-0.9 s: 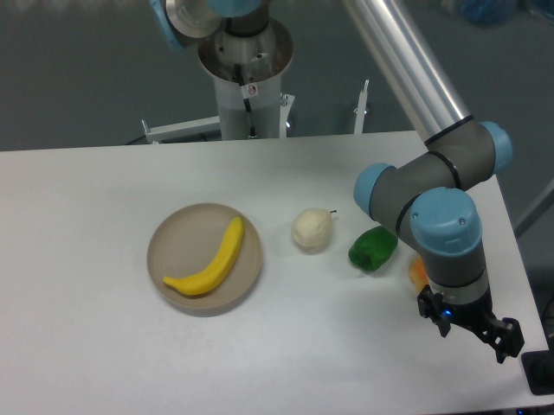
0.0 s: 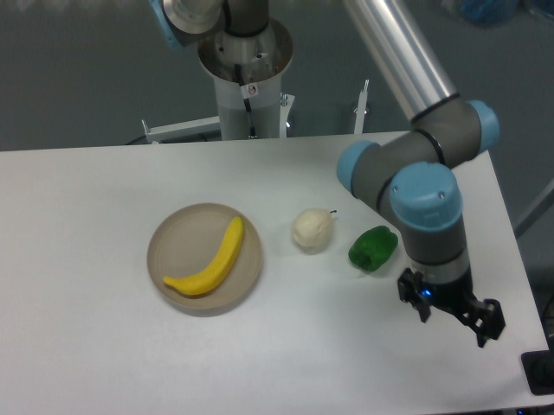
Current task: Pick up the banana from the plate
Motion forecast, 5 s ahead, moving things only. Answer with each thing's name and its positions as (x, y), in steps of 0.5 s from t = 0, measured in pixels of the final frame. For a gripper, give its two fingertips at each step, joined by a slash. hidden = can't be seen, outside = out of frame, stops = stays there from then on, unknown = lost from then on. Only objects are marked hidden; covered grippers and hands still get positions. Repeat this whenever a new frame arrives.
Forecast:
yellow banana: (213, 265) (213, 265) (213, 265) (213, 265) (213, 265) (213, 265) (213, 265) (213, 265) (217, 268) (269, 272) (319, 267)
gripper: (483, 342)/(430, 319) (421, 298)/(370, 275) (332, 275)/(285, 255) (269, 276)/(228, 256) (244, 271)/(205, 250) (242, 268)/(204, 248) (239, 269)/(206, 251) (229, 267)/(217, 260) (234, 269)/(220, 262) (286, 272)/(271, 265) (349, 266)/(333, 259)

